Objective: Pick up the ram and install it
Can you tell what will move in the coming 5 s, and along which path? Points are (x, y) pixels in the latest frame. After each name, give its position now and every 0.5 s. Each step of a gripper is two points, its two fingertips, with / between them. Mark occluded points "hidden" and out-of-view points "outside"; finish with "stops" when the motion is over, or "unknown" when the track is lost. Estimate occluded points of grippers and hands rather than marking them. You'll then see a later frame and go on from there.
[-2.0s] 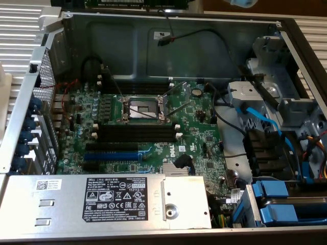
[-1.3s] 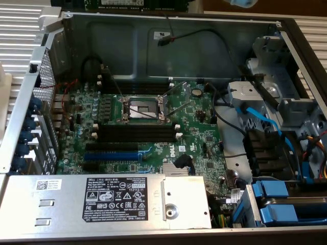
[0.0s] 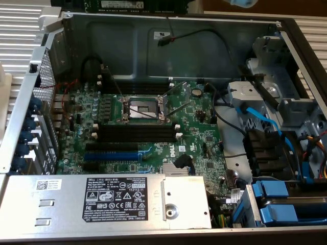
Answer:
green RAM stick: (136, 4) (136, 6) (136, 9) (136, 13) (136, 19) (136, 24) (136, 31) (137, 38) (137, 45) (137, 51) (137, 58)
gripper: outside (132, 1)/(132, 2) (132, 2)/(132, 3) (132, 8)/(132, 9) (132, 15)/(132, 16) (131, 20)/(131, 21) (132, 26)/(132, 27) (133, 33)/(133, 34) (133, 40)/(133, 41) (133, 47)/(133, 48) (133, 53)/(133, 54)

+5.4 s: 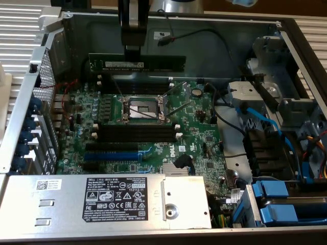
green RAM stick: (137, 63) (137, 68) (137, 74) (137, 80) (137, 86) (137, 91) (137, 95) (139, 100) (139, 105) (139, 109) (139, 111)
gripper: (133, 58)/(133, 59) (133, 64)/(133, 65) (133, 69)/(133, 70) (133, 76)/(133, 77) (133, 81)/(133, 82) (133, 87)/(133, 88) (134, 92)/(134, 93) (134, 97)/(134, 98) (135, 102)/(135, 103) (135, 106)/(135, 107) (135, 108)/(135, 109)

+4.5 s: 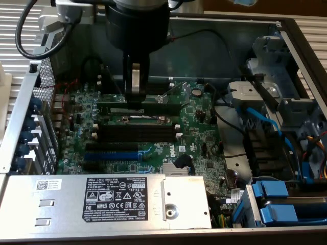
green RAM stick: (139, 109) (139, 111) (139, 113) (139, 116) (139, 118) (139, 120) (138, 122) (138, 123) (138, 124) stops
gripper: (135, 106)/(135, 107) (135, 108)/(135, 109) (135, 110)/(135, 111) (135, 112)/(135, 113) (135, 115)/(135, 116) (135, 117)/(135, 118) (135, 120)/(135, 121) (135, 122)/(135, 123) stops

